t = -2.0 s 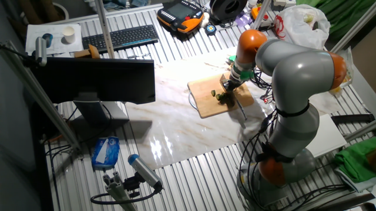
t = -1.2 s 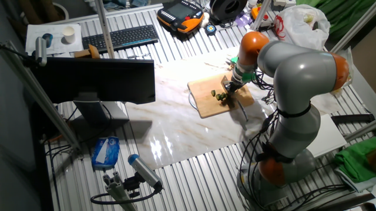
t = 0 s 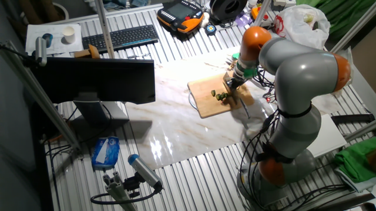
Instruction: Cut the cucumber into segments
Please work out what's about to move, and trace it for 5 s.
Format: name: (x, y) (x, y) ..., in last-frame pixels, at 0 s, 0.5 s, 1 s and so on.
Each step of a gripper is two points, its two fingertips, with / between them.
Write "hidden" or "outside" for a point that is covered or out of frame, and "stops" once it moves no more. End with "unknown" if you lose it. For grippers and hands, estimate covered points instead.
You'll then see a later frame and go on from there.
steel cleaver: (236, 94) (235, 92) (234, 89) (234, 87) (237, 84) (237, 83) (237, 83) (239, 82) (243, 80) (246, 76) (249, 74)
robot gripper: (231, 89)/(233, 88) (230, 87)/(232, 86) (230, 85)/(231, 84) (230, 83)/(231, 82) (232, 80)/(234, 79) (231, 80)/(233, 79) (231, 81)/(233, 80) (233, 80)/(235, 79) (236, 78)/(238, 77) (239, 74)/(240, 73) (243, 72)/(244, 70)

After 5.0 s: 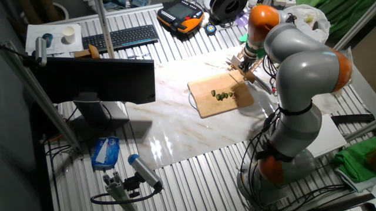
steel cleaver: (249, 74) (249, 74) (249, 74) (249, 74) (251, 72) (253, 70) (257, 67) (258, 66) stops
robot gripper: (243, 72)/(244, 70) (243, 72)/(244, 70) (242, 72)/(244, 70) (242, 72)/(244, 71) (245, 70)/(246, 69) (247, 68)/(248, 67) (251, 65)/(253, 64) (253, 65)/(255, 63) (255, 65)/(257, 64) stops

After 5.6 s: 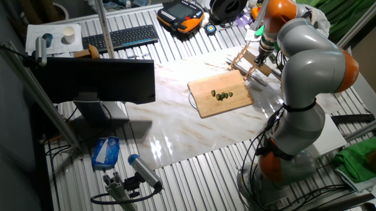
steel cleaver: (261, 67) (261, 67) (261, 67) (261, 67) (261, 67) (261, 67) (262, 64) (264, 61) stops
robot gripper: (257, 66)/(259, 64) (257, 66)/(259, 64) (257, 66)/(259, 64) (257, 66)/(259, 64) (257, 66)/(259, 64) (257, 66)/(259, 64) (258, 63)/(260, 62) (259, 58)/(261, 57) stops

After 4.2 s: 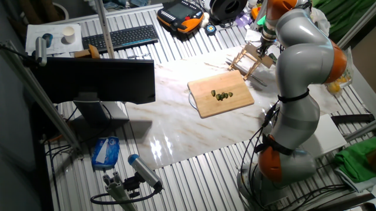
steel cleaver: (264, 59) (263, 59) (261, 60) (260, 62) (259, 62) (260, 62) (260, 62) (259, 62) (257, 64) stops
robot gripper: (259, 57)/(261, 56) (258, 57)/(260, 56) (256, 59)/(258, 57) (254, 60)/(256, 59) (254, 60)/(255, 59) (254, 59)/(256, 58) (254, 59)/(256, 58) (254, 60)/(256, 59) (253, 62)/(254, 60) stops

